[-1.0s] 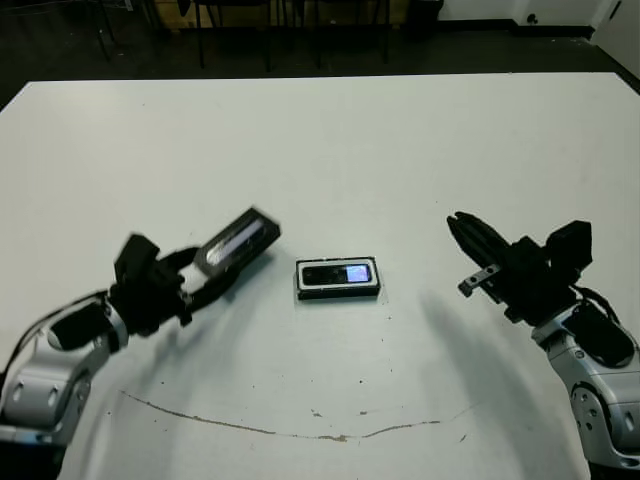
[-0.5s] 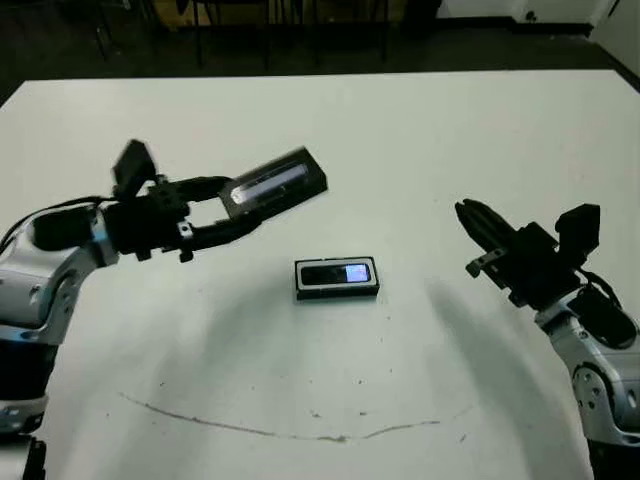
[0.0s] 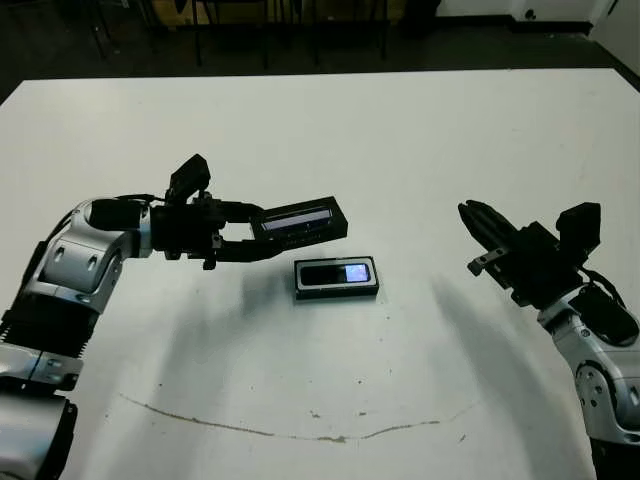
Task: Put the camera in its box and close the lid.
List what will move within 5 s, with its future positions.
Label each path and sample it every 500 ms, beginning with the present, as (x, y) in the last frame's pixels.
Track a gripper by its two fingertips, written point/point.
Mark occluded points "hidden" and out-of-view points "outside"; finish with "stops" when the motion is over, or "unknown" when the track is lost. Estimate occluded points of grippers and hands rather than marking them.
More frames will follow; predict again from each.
black box lid: (299, 224) (304, 240) (308, 256) (314, 269) (323, 270) (332, 271) (340, 272) (344, 274) (347, 276) (340, 275) (337, 276)
left gripper: (266, 211)/(284, 247) (272, 228)/(288, 264) (278, 245)/(293, 281) (285, 259)/(297, 294) (294, 259)/(305, 295) (303, 258)/(312, 296) (310, 258)/(319, 296) (315, 258)/(325, 297) (318, 258)/(329, 298) (328, 244)/(338, 302) (293, 245)/(305, 308)

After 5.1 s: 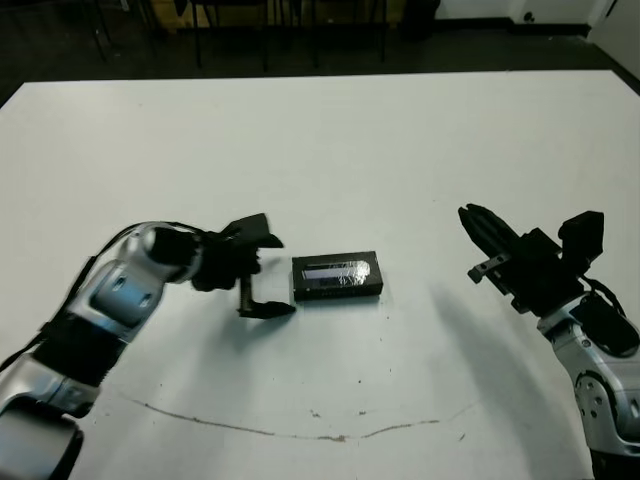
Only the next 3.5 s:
left gripper: (284, 246)/(296, 309) (298, 214)/(321, 255) (312, 181)/(345, 202) (327, 201)/(352, 213) (342, 234)/(355, 240) (319, 238)/(325, 241) (240, 201)/(246, 203) (177, 172)/(183, 173)

